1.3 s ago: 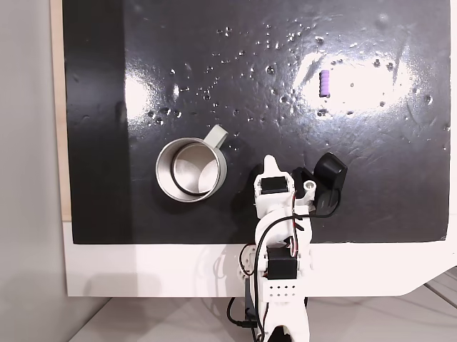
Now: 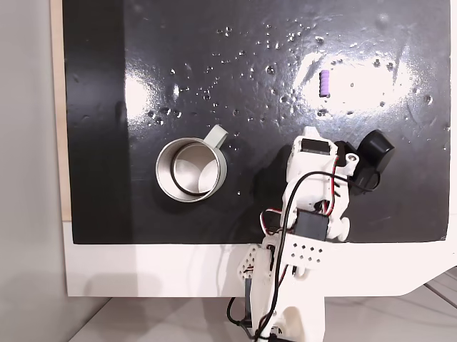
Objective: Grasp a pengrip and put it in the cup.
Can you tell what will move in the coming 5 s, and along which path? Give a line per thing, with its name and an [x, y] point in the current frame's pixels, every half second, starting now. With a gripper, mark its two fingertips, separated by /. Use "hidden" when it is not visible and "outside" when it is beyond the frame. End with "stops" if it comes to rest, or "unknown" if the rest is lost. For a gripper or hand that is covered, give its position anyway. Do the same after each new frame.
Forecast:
purple pen grip: [324, 83] [324, 83] [324, 83] [324, 83] hidden hidden hidden hidden [210, 168] [191, 158] [185, 162]
gripper: [311, 129]/[311, 129] [319, 100]/[319, 100] [340, 91]/[338, 88] [345, 83]/[333, 73] [328, 86]/[309, 79] [331, 85]/[315, 81] [333, 89]/[332, 89] [270, 121]/[269, 121] [217, 176]/[216, 175] [187, 159]/[187, 158] [185, 161]/[164, 152]

